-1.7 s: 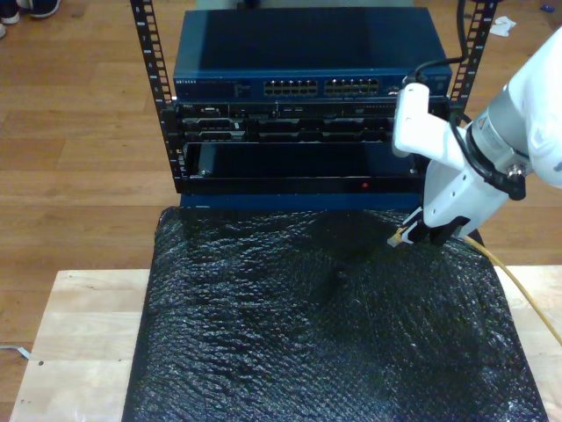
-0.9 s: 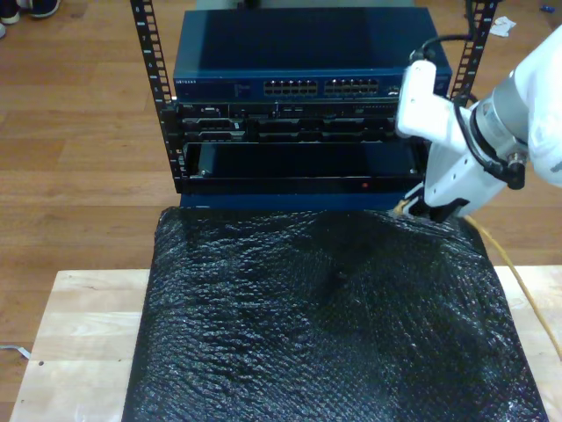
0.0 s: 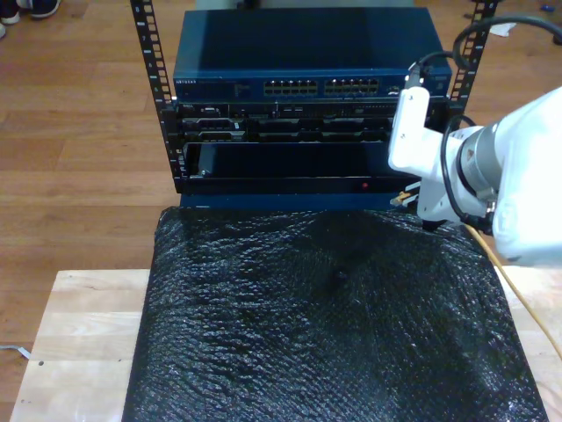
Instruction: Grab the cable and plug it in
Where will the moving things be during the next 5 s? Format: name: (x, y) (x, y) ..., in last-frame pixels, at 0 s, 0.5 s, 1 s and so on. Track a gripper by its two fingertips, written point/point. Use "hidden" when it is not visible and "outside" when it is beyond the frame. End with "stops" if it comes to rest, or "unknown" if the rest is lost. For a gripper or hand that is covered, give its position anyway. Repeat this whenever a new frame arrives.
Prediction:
yellow ethernet cable: (488, 251) (498, 256) (508, 261) (509, 262) (498, 253) (490, 243) (485, 234) (480, 226) (480, 218) (483, 223) (482, 233)
robot's right gripper: (419, 202)/(421, 195) (418, 166)/(419, 159) (420, 136)/(422, 129) (417, 130)/(419, 124) (397, 131)/(398, 125) (382, 136)/(382, 130) (367, 128)/(367, 122) (369, 94)/(369, 88) (378, 77)/(379, 72) (394, 86)/(396, 80) (395, 105)/(396, 101)

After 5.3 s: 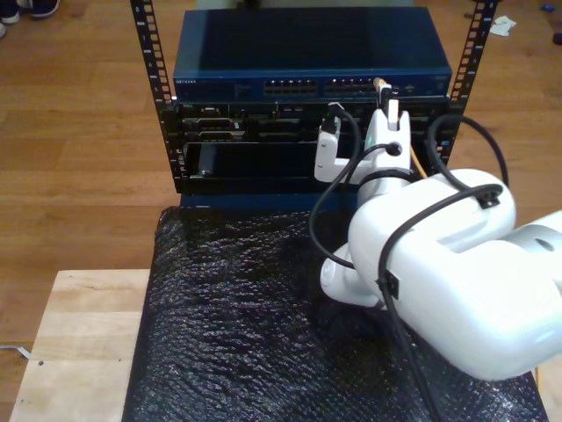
yellow ethernet cable: (474, 233) (468, 236) (464, 237) (462, 235) (461, 235) (460, 234) (460, 233) (460, 233) (458, 231) (458, 230) (468, 229)
robot's right gripper: (388, 99)/(389, 94) (387, 101)/(388, 97) (385, 107)/(386, 103) (384, 104)/(385, 100) (382, 102)/(383, 98) (382, 102)/(383, 98) (382, 102)/(383, 98) (381, 102)/(382, 98) (377, 96)/(378, 91) (377, 102)/(379, 94) (386, 100)/(389, 88)

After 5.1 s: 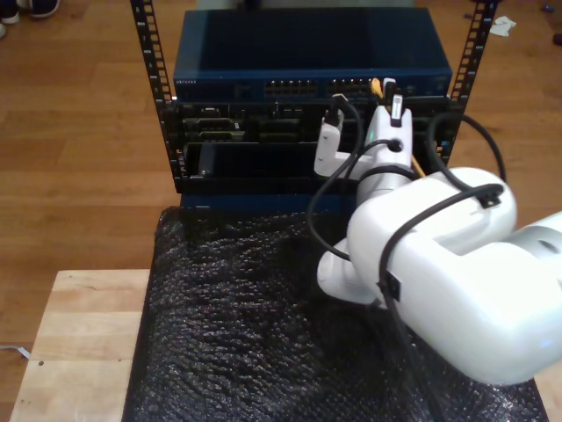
robot's right gripper: (389, 102)/(392, 90) (396, 130)/(402, 105) (420, 129)/(430, 90) (446, 155)/(453, 106) (546, 182)/(541, 126) outside outside outside outside outside outside

